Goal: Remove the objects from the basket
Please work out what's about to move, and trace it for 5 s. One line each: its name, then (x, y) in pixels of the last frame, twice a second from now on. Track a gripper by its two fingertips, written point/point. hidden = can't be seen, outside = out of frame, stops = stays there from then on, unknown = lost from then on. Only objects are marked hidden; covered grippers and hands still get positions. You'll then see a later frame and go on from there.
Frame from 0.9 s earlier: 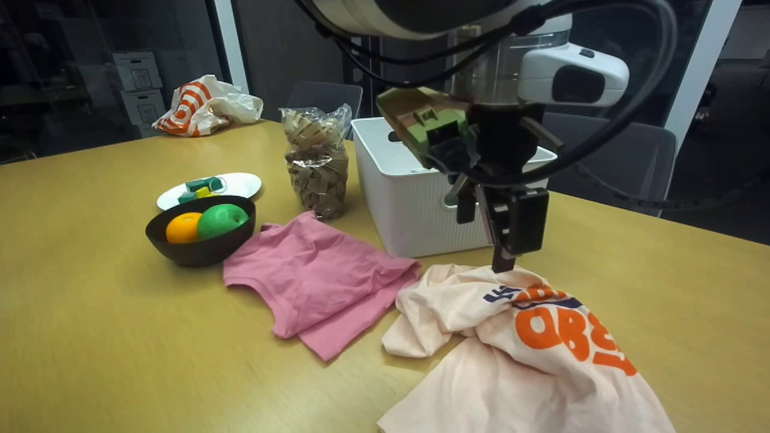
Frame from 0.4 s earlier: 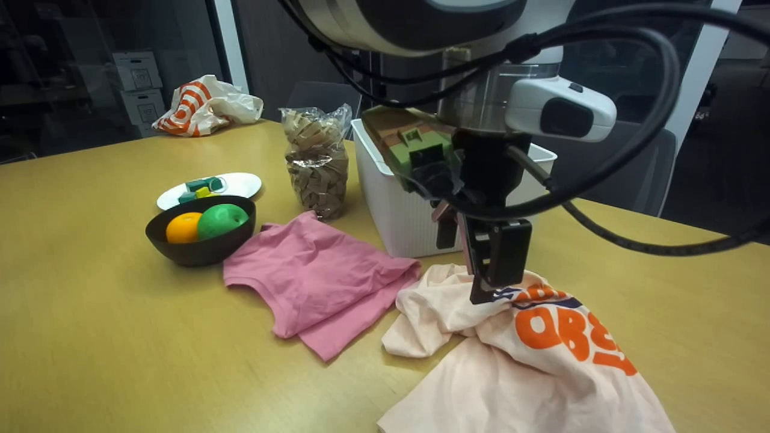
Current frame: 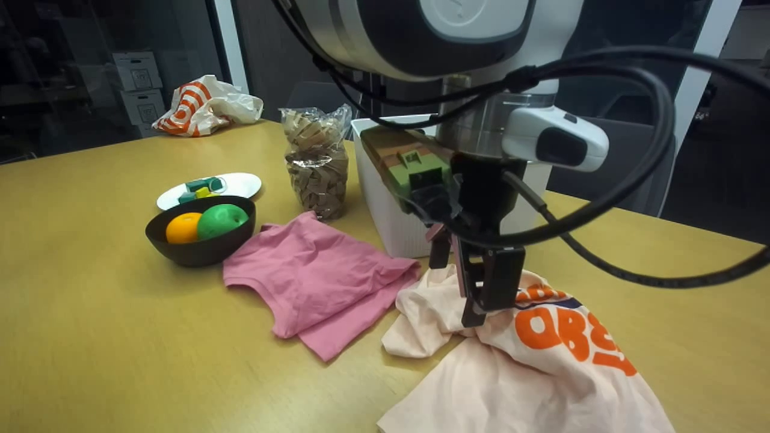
peach T-shirt with orange lettering: (526, 361) (526, 361) (526, 361) (526, 360) (527, 359) (529, 359) (530, 356) (532, 348) (531, 342) (528, 344) (527, 348)
gripper: (473, 325)/(439, 272) (449, 370)/(416, 312) (438, 375)/(402, 317) (439, 360)/(402, 306) (418, 341)/(390, 297) (413, 332)/(404, 317) (432, 285)/(430, 280) (468, 238)/(466, 234) (473, 203)/(471, 199) (505, 209)/(499, 194) (513, 242)/(494, 202)

